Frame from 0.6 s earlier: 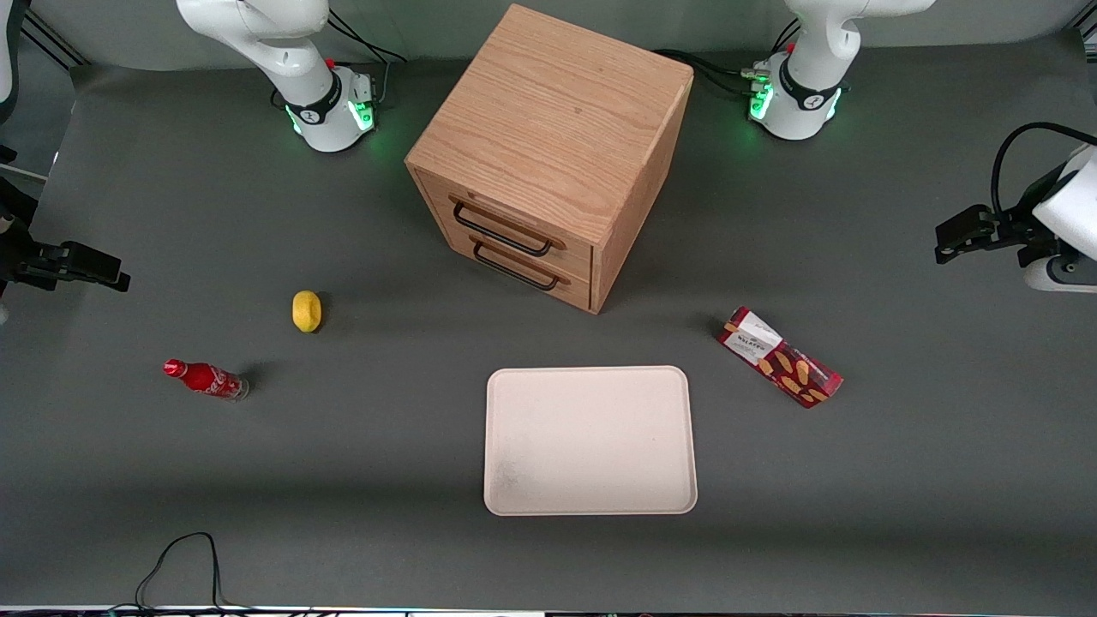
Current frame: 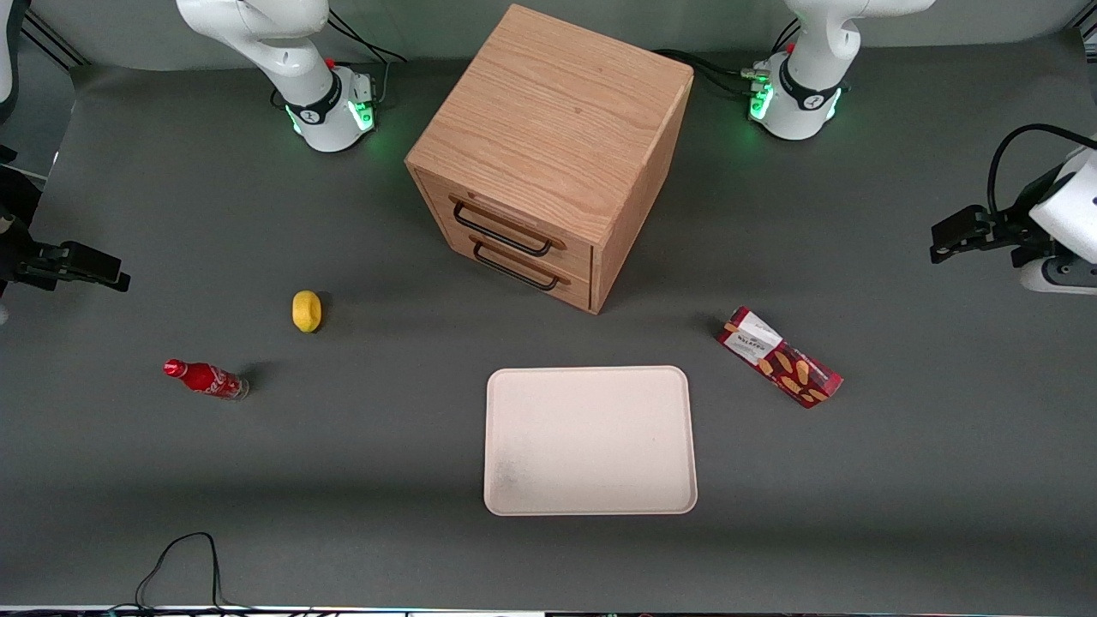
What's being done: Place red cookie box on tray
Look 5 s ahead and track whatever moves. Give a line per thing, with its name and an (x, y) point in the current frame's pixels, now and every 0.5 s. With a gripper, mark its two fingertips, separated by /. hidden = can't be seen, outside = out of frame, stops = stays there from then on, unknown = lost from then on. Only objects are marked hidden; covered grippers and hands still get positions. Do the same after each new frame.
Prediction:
red cookie box: (780, 357) (780, 357) (780, 357) (780, 357) (780, 357) (780, 357) (780, 357) (780, 357) (791, 355) (849, 334) (880, 320)
gripper: (936, 256)/(1011, 260) (850, 258)/(919, 259) (821, 265)/(881, 247) (848, 290)/(869, 237) (821, 331)/(835, 282) (792, 377)/(802, 333) (780, 375)/(790, 334) (781, 364)/(786, 347) (792, 353)/(792, 352) (850, 333)/(851, 331) (898, 311)/(899, 309)

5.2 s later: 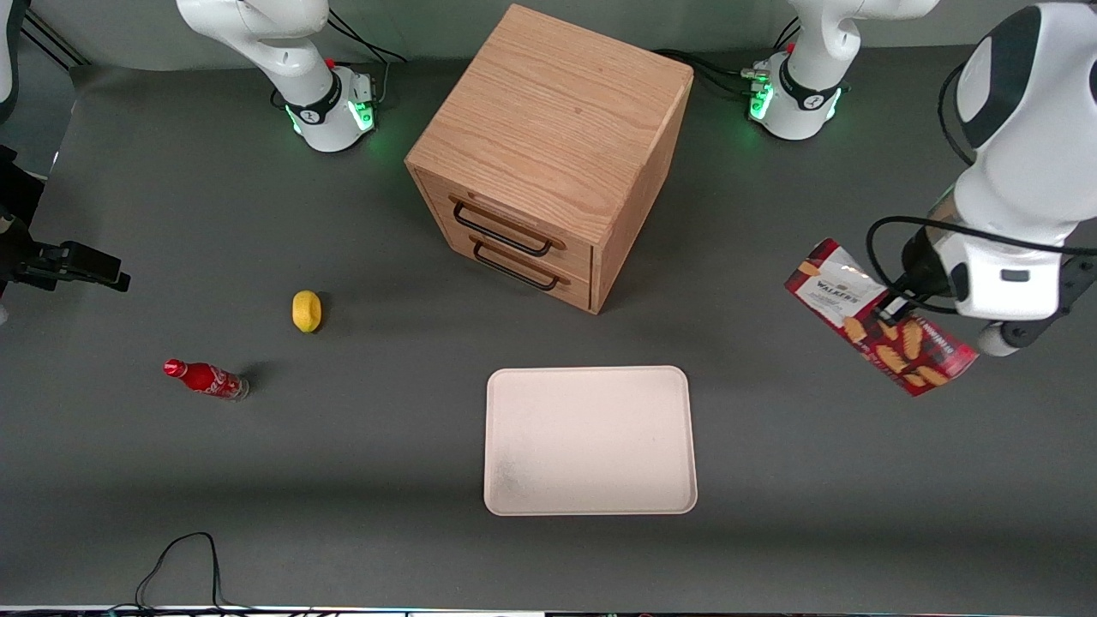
red cookie box: (881, 319) (787, 361) (716, 390) (693, 402) (677, 419) (672, 426) stops
gripper: (881, 316)/(883, 314) (769, 379)/(771, 378) (714, 386)/(716, 387) (692, 406)/(694, 407) (675, 425)/(677, 425) (671, 431)/(672, 431) (657, 435)/(692, 435) (686, 391)/(750, 389) (748, 320)/(821, 314) (833, 291)/(907, 282) (920, 276)/(995, 269)

